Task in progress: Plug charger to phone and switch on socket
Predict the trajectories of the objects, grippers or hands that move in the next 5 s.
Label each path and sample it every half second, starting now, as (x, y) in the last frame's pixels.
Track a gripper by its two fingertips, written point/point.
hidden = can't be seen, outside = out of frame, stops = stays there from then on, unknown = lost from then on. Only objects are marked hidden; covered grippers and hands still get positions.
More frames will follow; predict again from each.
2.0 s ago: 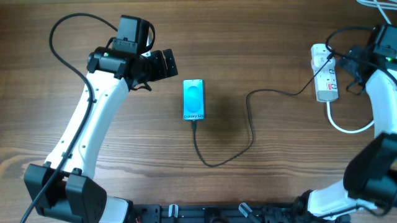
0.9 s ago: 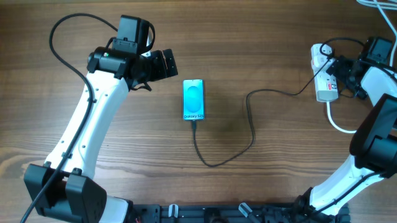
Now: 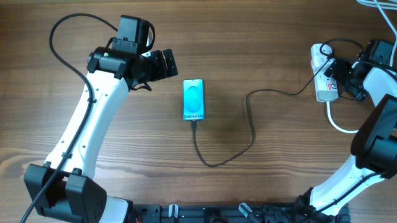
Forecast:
robot's right gripper: (330, 72)/(353, 88) (341, 67)/(365, 84) (334, 70)/(357, 86) (334, 69)/(356, 86) (332, 70)/(355, 86) (328, 69)/(350, 85) (320, 71)/(348, 88) (310, 141)/(347, 146) (307, 147)/(344, 152) (282, 119)/(319, 109) (277, 117)/(311, 110)

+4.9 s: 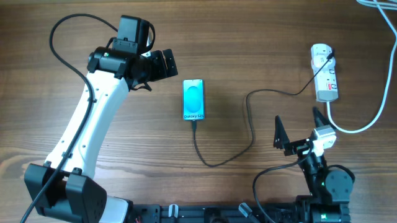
robot's left gripper: (143, 75)/(173, 67) (143, 75)/(173, 67) (143, 75)/(173, 67) (141, 75)/(172, 66) (126, 104)/(157, 96) (116, 133)/(147, 128) (119, 118)/(148, 119) (109, 110)/(141, 114) (107, 118)/(139, 118) (104, 118)/(137, 118) (104, 118)/(137, 118)

